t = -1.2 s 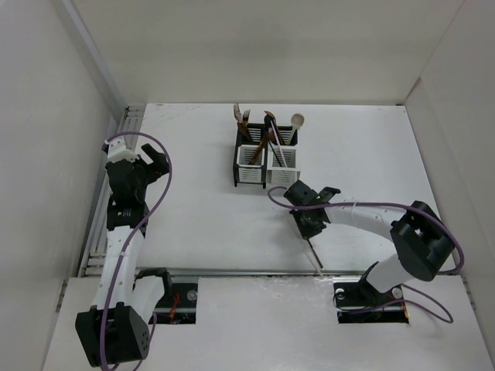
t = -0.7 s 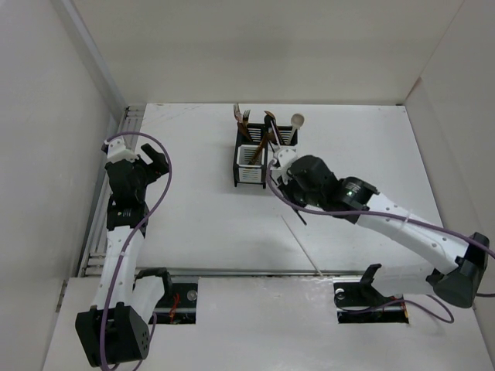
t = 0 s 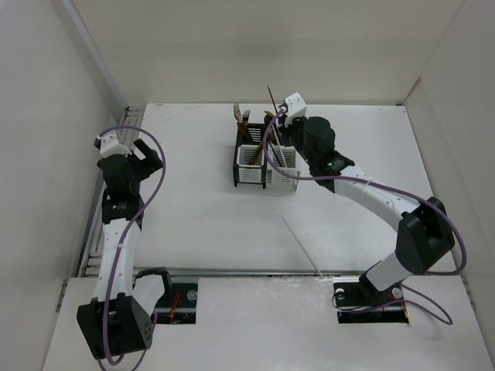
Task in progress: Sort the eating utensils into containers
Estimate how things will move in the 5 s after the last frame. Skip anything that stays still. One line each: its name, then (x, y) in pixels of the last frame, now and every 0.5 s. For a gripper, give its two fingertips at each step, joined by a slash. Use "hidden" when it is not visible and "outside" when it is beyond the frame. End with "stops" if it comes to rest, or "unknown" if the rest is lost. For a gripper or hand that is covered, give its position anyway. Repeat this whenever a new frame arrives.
black chopstick: (279, 120) (278, 134) (276, 148) (275, 151) (275, 151) hidden hidden hidden hidden hidden hidden
white chopstick: (302, 246) (302, 246) (302, 246) (302, 246) (302, 246) (293, 222) (277, 182) (271, 138) (276, 134) (279, 139) (278, 143)
robot's right gripper: (278, 120)/(278, 120) (280, 148)/(280, 148) (280, 146)/(292, 139) (289, 218)/(303, 211) (301, 252)/(312, 248) (306, 250)/(306, 250) (280, 218)/(280, 218) (275, 138)/(275, 138) (282, 127)/(282, 127) (278, 146)/(286, 144) (303, 117)/(333, 117)

